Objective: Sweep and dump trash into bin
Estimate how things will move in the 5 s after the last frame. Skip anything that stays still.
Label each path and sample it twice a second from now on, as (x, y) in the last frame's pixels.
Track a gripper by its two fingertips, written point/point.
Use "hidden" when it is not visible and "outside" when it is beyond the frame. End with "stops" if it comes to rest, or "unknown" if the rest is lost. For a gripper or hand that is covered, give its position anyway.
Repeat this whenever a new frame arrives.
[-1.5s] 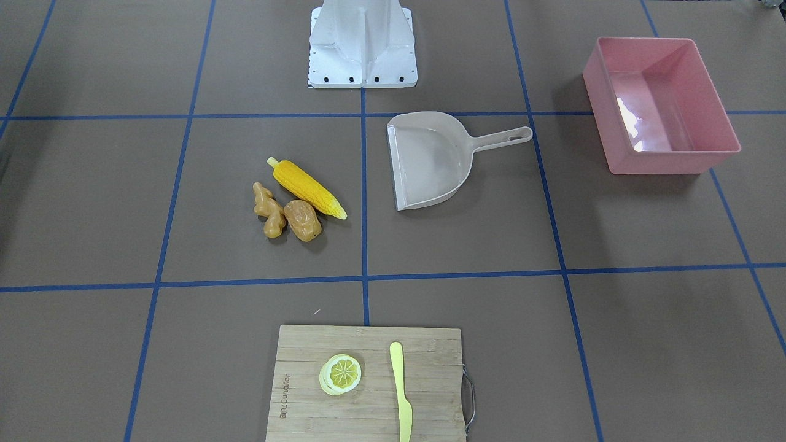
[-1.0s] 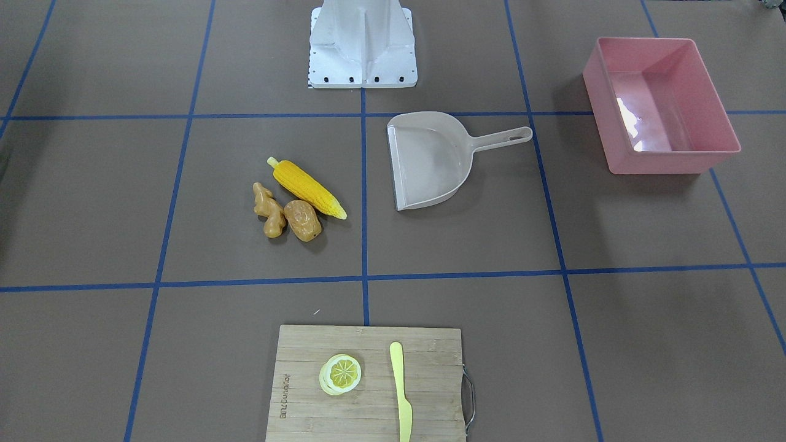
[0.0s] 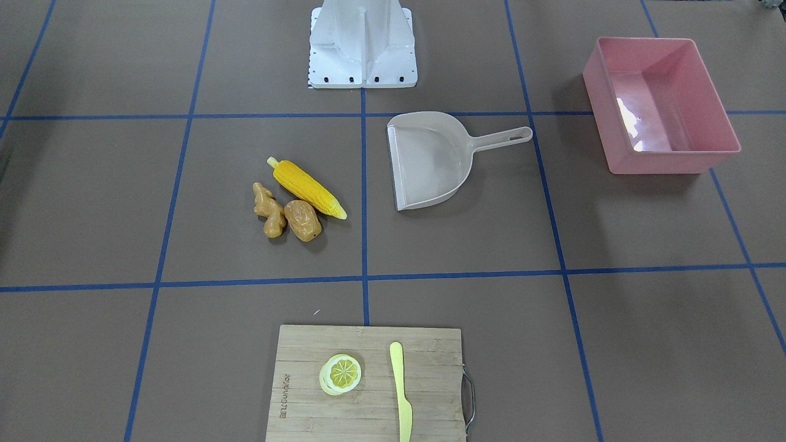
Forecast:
robot's left gripper: outside outside outside outside outside/(759, 96) (760, 116)/(712, 89) (782, 117)/(731, 87) (736, 139)/(693, 104) (646, 162)/(619, 123) (601, 166)/(582, 127) (575, 178)/(562, 140)

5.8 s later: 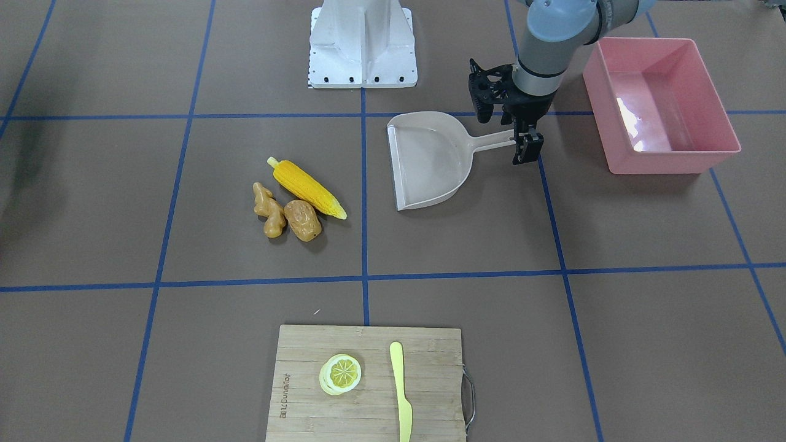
white dustpan: (438, 157) (438, 157) (438, 157) (438, 157) (439, 157) (441, 159) (438, 165) (427, 180) (416, 194) (403, 199) (395, 199)
robot's left gripper: (517, 164)/(506, 127) (509, 159)/(499, 123) (505, 160)/(497, 125) (504, 167)/(496, 132) (501, 172)/(494, 140) (498, 158)/(495, 145) (499, 158)/(496, 146) (485, 168)/(482, 155) (479, 186)/(476, 173) (466, 193)/(463, 179) (454, 191)/(451, 177)

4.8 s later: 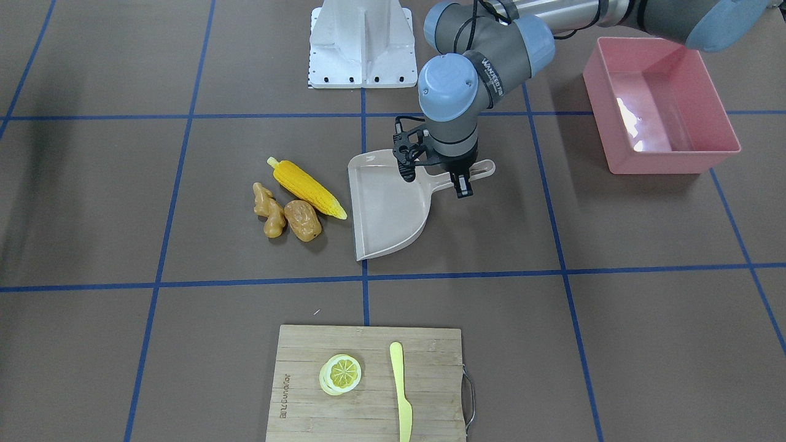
white dustpan: (397, 200) (392, 199) (387, 197) (383, 194) (380, 192) (379, 193) (376, 197) stops
white brush with black bristles: hidden hidden hidden (111, 213) (155, 212) (183, 212) (204, 211) (234, 208) (240, 200) (231, 192) (211, 195)
robot's left gripper: (460, 192)/(457, 178) (451, 190)/(448, 177) (448, 190)/(446, 177) (446, 190)/(443, 176) (443, 189)/(440, 175) (441, 190)/(439, 177) stops
robot's right gripper: outside outside (75, 152)/(61, 155) (126, 152)/(114, 155) (176, 153)/(164, 156) (198, 159)/(187, 163) (217, 160)/(207, 164) (250, 156)/(240, 160) (259, 141)/(250, 145) (241, 137)/(232, 141) (226, 137)/(217, 142)

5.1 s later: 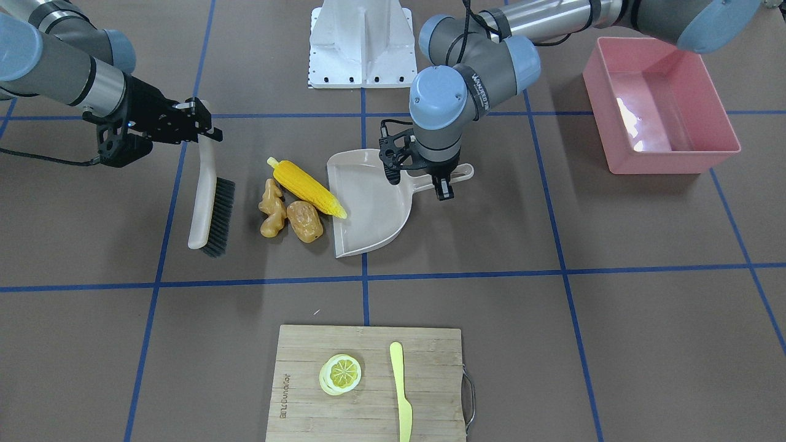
white brush with black bristles: (209, 195) (204, 190) (199, 185) (207, 182) (219, 179) (229, 182) (239, 184) (260, 184) (289, 181) (310, 179) (332, 176)
yellow corn cob: (307, 188) (307, 188) (307, 188) (307, 188) (307, 188) (307, 188) (307, 187) (311, 183) (325, 173) (332, 169) (339, 166)
ginger root: (273, 209) (273, 209) (273, 209) (273, 209) (273, 209) (273, 209) (274, 208) (290, 206) (320, 203) (347, 195) (374, 187)
brown potato: (305, 222) (305, 222) (305, 222) (305, 222) (305, 222) (305, 222) (305, 223) (314, 226) (331, 233) (348, 233) (365, 232)
robot's right gripper: (225, 137)/(215, 141) (209, 132)/(200, 137) (204, 126)/(196, 133) (211, 125)/(202, 130) (232, 124)/(224, 130) (230, 129)/(223, 135) (242, 131)/(235, 136) (263, 133)/(257, 139) (295, 128)/(288, 133) (332, 126)/(324, 131) (344, 122)/(336, 127)

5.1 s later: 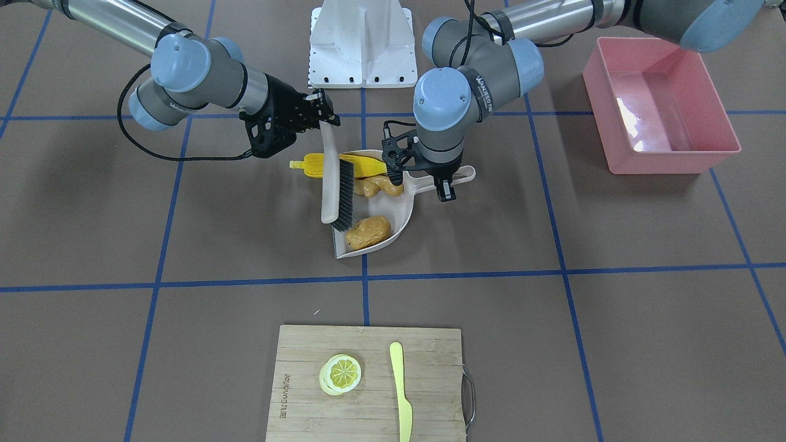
white dustpan: (376, 200) (368, 204) (359, 208) (372, 215) (392, 224) (459, 220) (536, 211) (606, 201) (681, 198) (735, 188) (743, 158)
white brush with black bristles: (334, 176) (294, 160) (254, 145) (207, 147) (158, 155) (103, 177) (48, 202) (21, 214) hidden hidden hidden
yellow corn cob: (340, 166) (330, 168) (319, 171) (330, 177) (346, 184) (408, 180) (481, 173) (548, 169) (625, 181) (684, 183) (698, 159)
ginger root: (377, 187) (364, 190) (352, 194) (364, 202) (385, 211) (449, 208) (524, 201) (593, 191) (664, 191) (717, 183) (730, 156)
brown potato: (367, 232) (360, 237) (352, 242) (372, 250) (401, 258) (474, 252) (558, 241) (636, 226) (712, 215) (767, 198) (774, 167)
robot's left gripper: (440, 195)/(437, 182) (435, 198)/(432, 184) (422, 201)/(419, 188) (425, 208)/(420, 194) (452, 214)/(446, 200) (515, 209)/(507, 194) (590, 186)/(579, 172) (656, 167)/(642, 154) (708, 160)/(692, 150) (731, 137)/(715, 130) (743, 108)/(727, 102)
robot's right gripper: (343, 121)/(334, 126) (304, 105)/(295, 110) (263, 84)/(255, 88) (233, 85)/(225, 89) (186, 92)/(178, 95) (132, 114)/(124, 118) (87, 139)/(78, 144) (45, 161)/(34, 167) (18, 152)/(5, 156) outside (8, 138)/outside

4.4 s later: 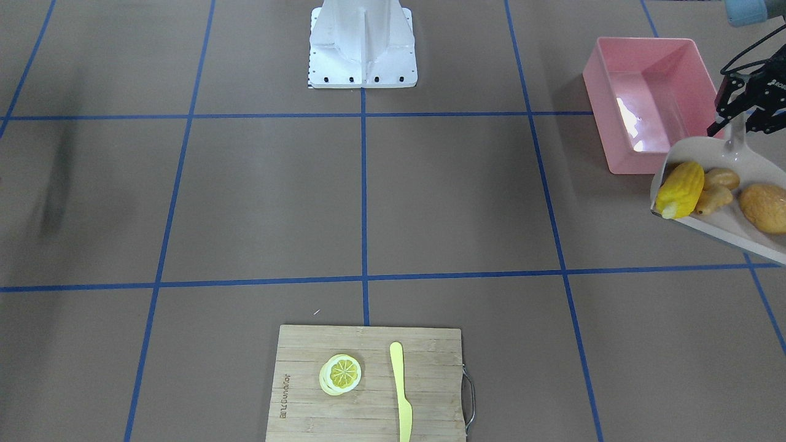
white dustpan: (733, 196) (741, 167) (748, 137) (755, 111) (758, 100) (759, 92) (756, 86) (751, 80) (746, 72) (741, 65) (740, 54)
white brush with black bristles: hidden hidden hidden (34, 215) (38, 217) (42, 221) (44, 230) (48, 236) (52, 240) stops
yellow corn cob: (679, 190) (694, 166) (709, 142) (721, 121) (724, 112) (724, 105) (719, 100) (713, 91) (704, 80) (695, 69) (695, 56)
ginger root: (714, 190) (727, 164) (740, 138) (751, 115) (752, 104) (752, 96) (751, 89) (748, 81) (742, 73) (737, 65) (734, 54)
brown potato: (765, 207) (772, 176) (779, 145) (785, 117) (785, 106) (785, 97) (785, 90) (785, 85) (782, 80) (780, 75) (776, 64)
robot's left gripper: (727, 145)/(711, 137) (739, 117)/(723, 111) (746, 89)/(729, 84) (744, 69)/(727, 65) (742, 53)/(725, 50) (747, 44)/(732, 42) (753, 36)/(737, 33) (756, 29)/(739, 26) (761, 26)/(743, 21) (765, 17)/(748, 12) (769, 8)/(753, 3)
robot's right gripper: outside outside (39, 149)/(25, 150) (54, 160)/(41, 161) (58, 160)/(44, 162) (60, 165)/(47, 167) (64, 175)/(51, 176) (66, 183)/(53, 184) (70, 188)/(56, 190) (74, 188)/(52, 190) (78, 190)/(45, 194)

